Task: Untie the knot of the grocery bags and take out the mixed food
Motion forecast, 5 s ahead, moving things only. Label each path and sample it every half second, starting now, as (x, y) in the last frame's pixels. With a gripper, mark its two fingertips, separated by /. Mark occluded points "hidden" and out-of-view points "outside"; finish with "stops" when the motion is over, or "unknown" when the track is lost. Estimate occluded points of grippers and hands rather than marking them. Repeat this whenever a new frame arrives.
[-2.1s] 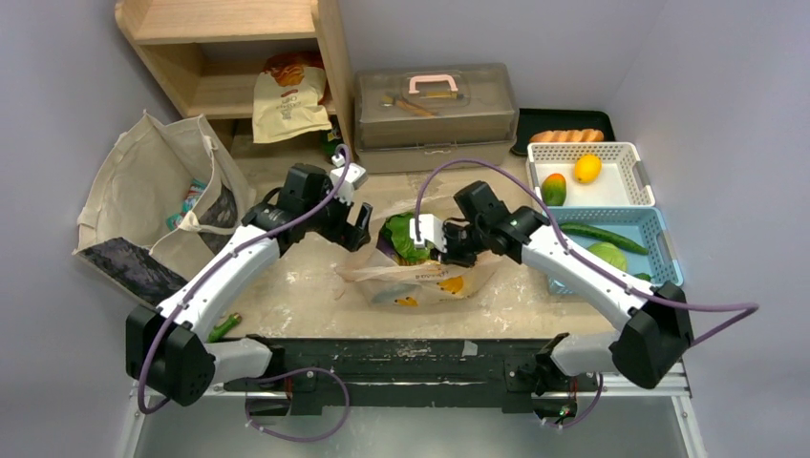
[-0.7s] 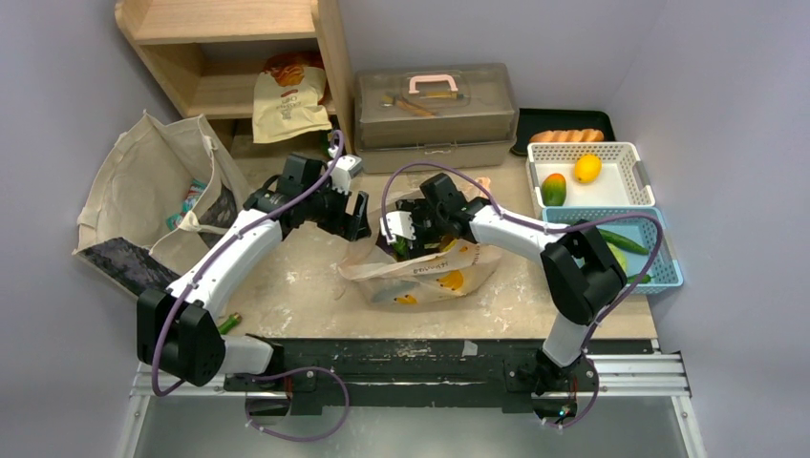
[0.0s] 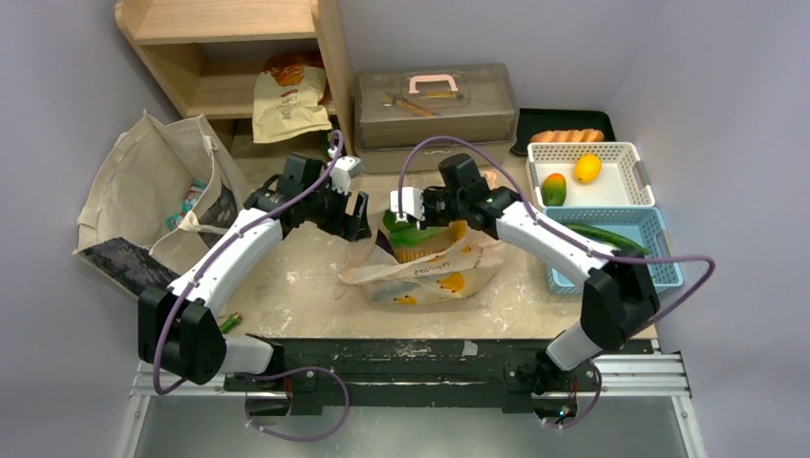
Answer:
green leafy lettuce: (411, 232) (416, 230) (431, 140) (520, 105) (576, 188) (572, 246) stops
robot's left gripper: (346, 223)/(369, 233) (346, 221)/(371, 231) (347, 220)/(372, 230) (349, 219)/(373, 229) (349, 220)/(373, 229) (349, 220)/(374, 230) (348, 220)/(373, 230) (343, 226)/(368, 237) (345, 237)/(362, 242) (353, 241)/(359, 242) (354, 236)/(360, 238)
robot's right gripper: (413, 215)/(413, 214) (422, 223)/(422, 222) (406, 147)/(407, 146) (553, 85)/(554, 85) (583, 194)/(584, 194) (574, 236)/(574, 236) (564, 226)/(591, 229) (504, 166)/(516, 158) (411, 237)/(413, 225) (396, 243)/(396, 223) (391, 250)/(389, 224)

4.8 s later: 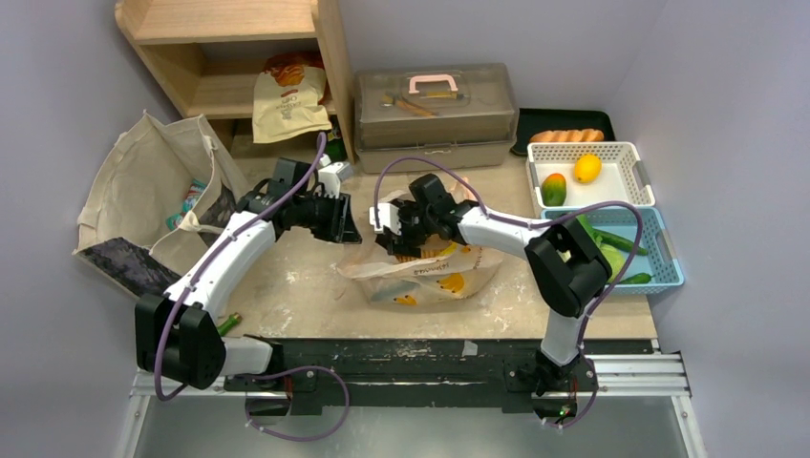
purple eggplant: (401, 238) (401, 237) (404, 215) (510, 169) (603, 201) (639, 246) (639, 253) (640, 257) stops
robot's right gripper: (394, 251)/(393, 223) (392, 246)/(391, 225) (398, 230)/(399, 202) (465, 152)/(483, 130) (605, 190)/(635, 186) (633, 240)/(661, 238) (629, 236)/(670, 231) (517, 153)/(532, 141) (420, 233)/(420, 230) (443, 279)/(440, 262) (444, 272)/(444, 267)

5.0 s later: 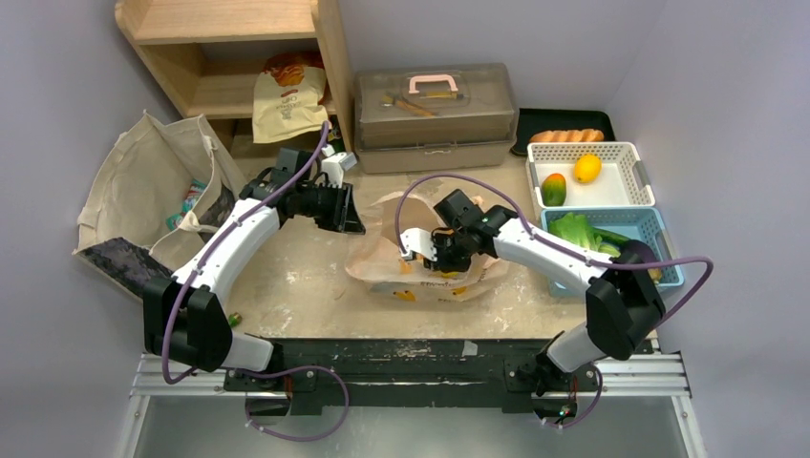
yellow-white napa cabbage: (429, 267) (427, 253) (427, 251) (426, 247) (427, 250) (431, 256) (430, 259) (424, 257) (409, 252) (407, 222) (491, 112)
pack of round crackers: (432, 258) (436, 250) (440, 249) hidden hidden hidden (446, 259) stops
robot's left gripper: (360, 229)/(364, 230) (361, 231)/(361, 232) (353, 242)/(353, 242) (343, 258)/(343, 258) (345, 257)/(345, 257) (346, 254)/(346, 254) (346, 254)/(346, 254) (346, 254)/(346, 254) (349, 250)/(349, 250) (356, 244)/(356, 244) (356, 244)/(356, 244)
robot's right gripper: (444, 269)/(444, 266) (446, 238)/(447, 235) (446, 242)/(446, 237) (450, 233)/(450, 232) (442, 248)/(444, 236) (428, 259)/(431, 237) (427, 283)/(427, 252) (428, 261)/(428, 260) (437, 248)/(438, 244) (398, 244)/(398, 239) (477, 74)/(482, 70)

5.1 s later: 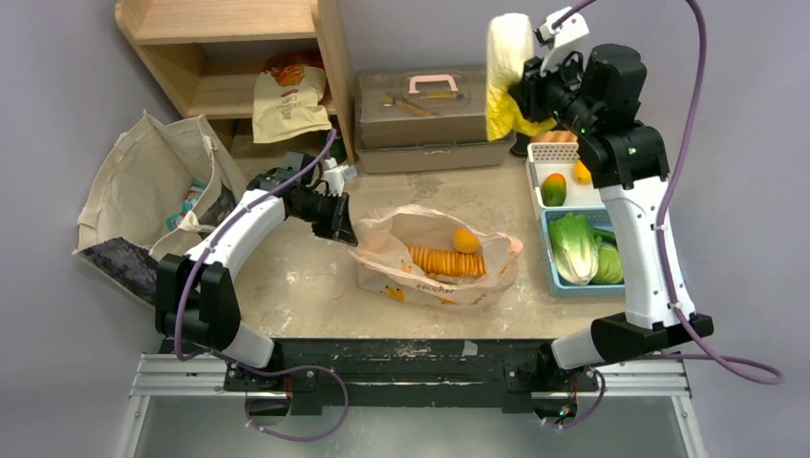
yellow-white napa cabbage: (514, 82) (638, 209) (646, 219) (626, 212) (625, 216) (627, 222) stops
robot's right gripper: (515, 86)/(520, 84) (652, 216)/(658, 216) (655, 221)/(659, 218) (633, 212)/(634, 208) (634, 233)/(638, 204) (629, 208)/(636, 168) (595, 201)/(615, 177) (609, 235)/(615, 230) (600, 208)/(622, 190) (447, 227)/(450, 209) (448, 272)/(446, 253)

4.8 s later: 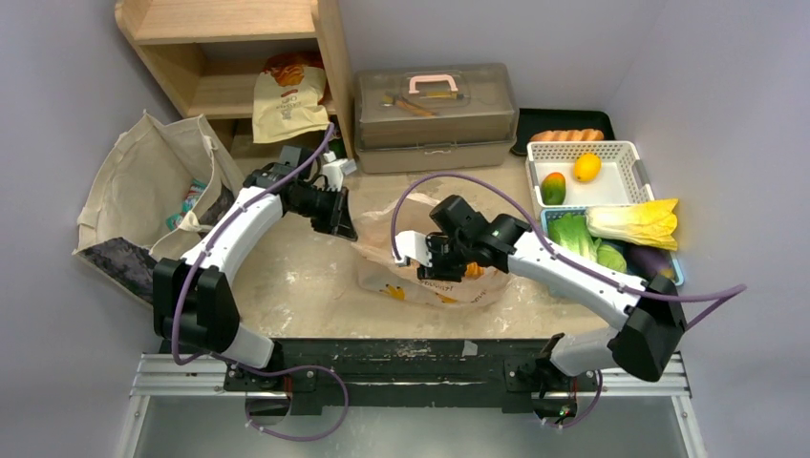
translucent plastic grocery bag: (433, 253) (432, 253) (434, 250) (435, 248) (435, 251) (437, 251) (438, 249) (438, 249) (438, 248) (437, 249) (439, 272)
orange fruit: hidden hidden hidden hidden (427, 226) (488, 161) (554, 100) (552, 160) stops
robot's left gripper: (357, 238)/(357, 238) (355, 240)/(355, 240) (355, 240)/(355, 240) (355, 240)/(355, 240) (356, 238)/(356, 238) (356, 240)/(356, 240) (356, 240)/(356, 240) (356, 240)/(356, 240) (356, 235)/(356, 235) (364, 234)/(364, 234) (367, 288)/(367, 288)
robot's right gripper: (435, 275)/(434, 262) (458, 269)/(454, 239) (468, 257)/(464, 225) (466, 247)/(463, 229) (438, 242)/(435, 216) (411, 175)/(420, 147) (552, 113)/(577, 107) (547, 163)/(570, 157) (537, 133)/(564, 121) (433, 249)/(433, 247) (445, 310)/(445, 278)

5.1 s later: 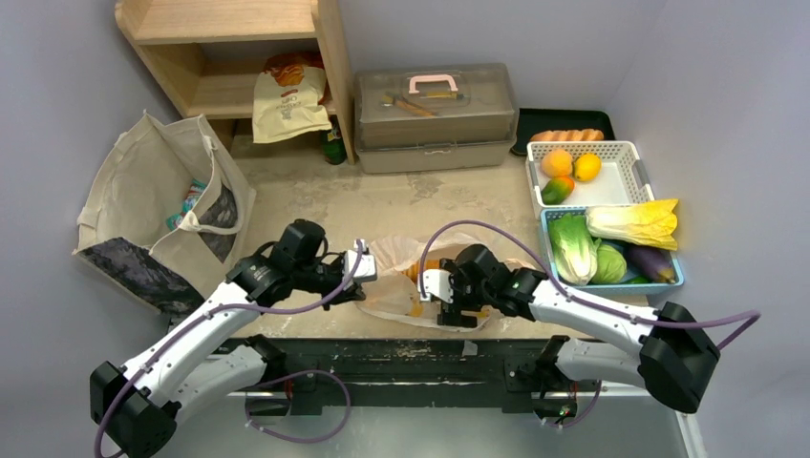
translucent plastic grocery bag: (440, 281) (443, 253) (438, 249) (436, 250) (438, 255) (441, 258) (435, 244) (434, 245) (433, 244) stops
pack of round crackers: (440, 271) (451, 266) (442, 249) (441, 252) (445, 255) (449, 255) (444, 253) (441, 255) stops
long green onion: hidden hidden hidden hidden hidden hidden (443, 258) (444, 259) (444, 239) (445, 225) (444, 225)
robot's left gripper: (365, 297)/(365, 297) (378, 243)/(378, 243) (368, 265)/(368, 265) (374, 266)/(374, 266) (372, 265)/(372, 265) (372, 266)/(372, 266) (370, 267)/(370, 267) (366, 273)/(366, 273) (365, 271)/(365, 271) (370, 263)/(370, 263) (364, 242)/(373, 264)
robot's right gripper: (450, 316)/(451, 281) (456, 284)/(462, 256) (456, 272)/(457, 269) (443, 257)/(443, 257) (448, 270)/(448, 257) (460, 302)/(459, 287) (454, 260)/(454, 260) (455, 248)/(455, 248) (454, 226)/(454, 226) (453, 217)/(453, 217) (453, 216)/(453, 216)

